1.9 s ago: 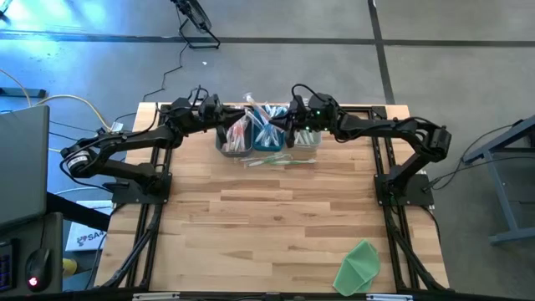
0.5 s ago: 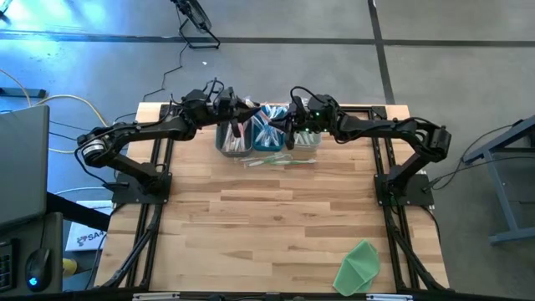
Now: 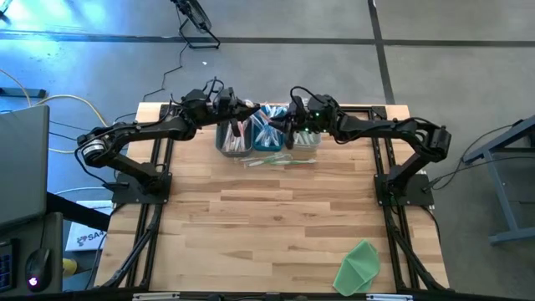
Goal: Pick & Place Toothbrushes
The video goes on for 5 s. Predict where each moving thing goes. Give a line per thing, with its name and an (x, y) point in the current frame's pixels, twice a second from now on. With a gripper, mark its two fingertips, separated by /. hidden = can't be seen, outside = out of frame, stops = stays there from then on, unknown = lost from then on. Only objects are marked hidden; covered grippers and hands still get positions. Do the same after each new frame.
orange wrapped toothbrush: (260, 114) (252, 106) (238, 118) (238, 125) stops
robot's left gripper: (260, 106)/(260, 107) (252, 99)/(253, 99) (232, 105)/(233, 105) (233, 114)/(233, 114) (235, 123)/(235, 123) (233, 122)/(236, 122) (233, 110)/(239, 112) (227, 94)/(234, 97) (220, 91)/(227, 94) (218, 90)/(223, 93) (213, 106)/(213, 106)
robot's right gripper: (270, 123)/(270, 120) (285, 123)/(290, 109) (305, 109)/(314, 97) (305, 107)/(314, 96) (305, 107)/(314, 96) (305, 107)/(314, 96) (305, 107)/(314, 96) (305, 107)/(314, 96) (305, 107)/(314, 96) (304, 110)/(311, 99) (298, 126)/(302, 114)

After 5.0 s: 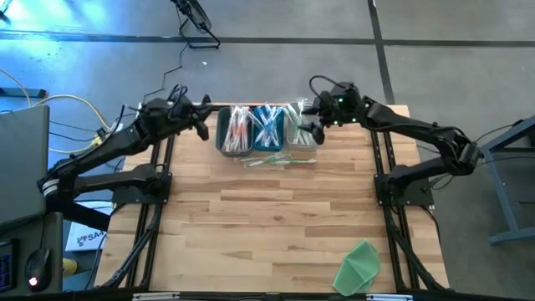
green wrapped toothbrush: (293, 161) (293, 161) (293, 161) (293, 161) (293, 161) (293, 162) (293, 159) (297, 145) (300, 130) (301, 120) (301, 111)
robot's right gripper: (298, 126)/(302, 114) (297, 149)/(298, 139) (299, 161)/(299, 150) (301, 170)/(301, 159) (299, 170)/(299, 159) (299, 169)/(299, 163) (300, 166)/(300, 165) (298, 156)/(298, 156) (305, 136)/(305, 136) (310, 125)/(310, 125) (309, 119)/(309, 119)

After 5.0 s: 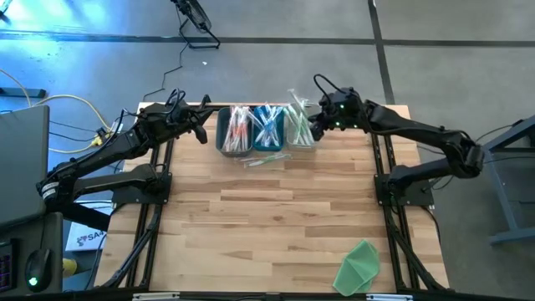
green wrapped toothbrush: (301, 111) (301, 117) (300, 122) stops
robot's left gripper: (212, 110)/(212, 110) (212, 111)/(212, 111) (209, 108)/(209, 108) (208, 107)/(208, 107) (208, 108)/(208, 108) (208, 109)/(208, 110) (211, 113)/(211, 113) (213, 115)/(213, 115) (224, 123)/(224, 123) (242, 142)/(242, 143) (253, 159)/(253, 159)
robot's right gripper: (309, 119)/(309, 119) (304, 119)/(304, 119) (310, 125)/(310, 125) (307, 129)/(308, 129) (304, 119)/(308, 118) (289, 128)/(289, 126) (289, 128)/(289, 128) (289, 129)/(289, 129) (300, 119)/(300, 119) (321, 101)/(321, 101) (325, 96)/(325, 96)

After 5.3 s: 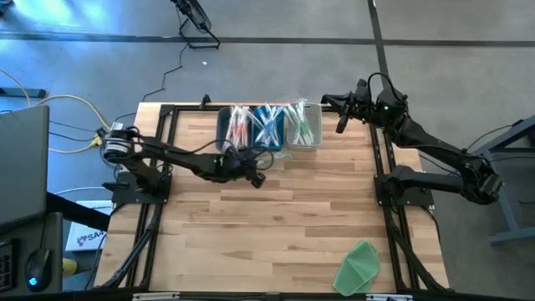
green wrapped toothbrush: (267, 160) (267, 160) (267, 160) (268, 162) (271, 169) (273, 176) stops
robot's left gripper: (257, 162)/(257, 162) (258, 164)/(258, 164) (266, 164)/(268, 166) (271, 157)/(271, 157) (268, 160)/(268, 160) (271, 170)/(271, 170) (274, 180)/(274, 180) (282, 177)/(282, 177) (270, 179)/(270, 179) (265, 189)/(265, 189) (258, 190)/(258, 190)
robot's right gripper: (325, 97)/(326, 97) (325, 99)/(325, 99) (323, 103)/(323, 103) (322, 104)/(322, 104) (324, 102)/(324, 102) (324, 102)/(324, 102) (324, 103)/(324, 103) (323, 109)/(323, 109) (322, 111)/(322, 111) (323, 107)/(323, 107) (323, 105)/(323, 105)

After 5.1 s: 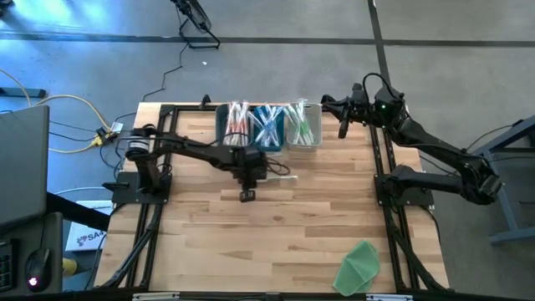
green wrapped toothbrush: (274, 179) (274, 179) (274, 179) (274, 178) (274, 173) (275, 156) (275, 140) (274, 121) (274, 102) (273, 82) (273, 78)
robot's left gripper: (256, 188)/(256, 188) (260, 184)/(260, 184) (265, 177)/(265, 182) (263, 178)/(264, 184) (263, 181)/(263, 182) (262, 179)/(262, 180) (262, 152)/(262, 152) (261, 134)/(262, 134) (264, 112)/(264, 112) (262, 97)/(262, 97) (263, 95)/(263, 95)
robot's right gripper: (323, 105)/(323, 105) (322, 105)/(322, 105) (321, 109)/(321, 109) (321, 111)/(321, 111) (321, 112)/(321, 111) (325, 110)/(325, 110) (339, 103)/(339, 103) (339, 102)/(339, 102) (338, 98)/(338, 98) (324, 92)/(324, 92) (310, 99)/(312, 95)

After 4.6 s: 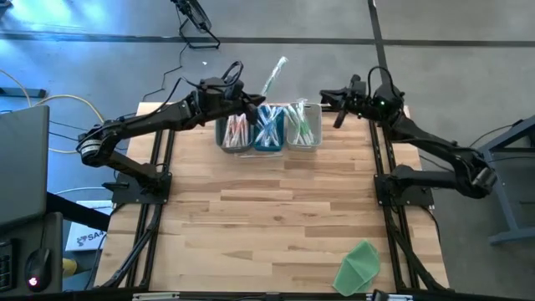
green wrapped toothbrush: (273, 79) (273, 78) (274, 78) (281, 87) (287, 94) (287, 95) (287, 95) (293, 93) (306, 96) (312, 109) (313, 117)
robot's left gripper: (262, 96)/(263, 97) (263, 95)/(263, 95) (263, 95)/(263, 95) (270, 105)/(270, 105) (275, 109)/(275, 110) (275, 109)/(275, 110) (270, 105)/(275, 110) stops
robot's right gripper: (321, 92)/(321, 92) (309, 100)/(311, 94) (297, 102)/(299, 95) (285, 104)/(286, 98) (279, 106)/(279, 100) (279, 101)/(279, 101) (279, 101)/(279, 100) (286, 92)/(287, 91) (305, 98)/(305, 97) (312, 114)/(313, 114) (315, 120)/(316, 120)

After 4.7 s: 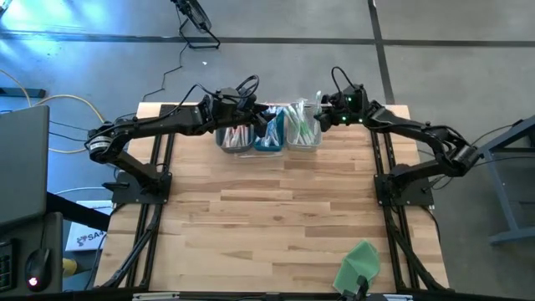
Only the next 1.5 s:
green wrapped toothbrush: (314, 115) (312, 118) (309, 121) (307, 125)
robot's left gripper: (267, 107)/(274, 114) (267, 107)/(274, 113) (267, 117)/(273, 124) (251, 143)/(257, 152)
robot's right gripper: (314, 116)/(315, 116) (314, 121)/(317, 120) (316, 107)/(319, 103) (323, 90)/(325, 86)

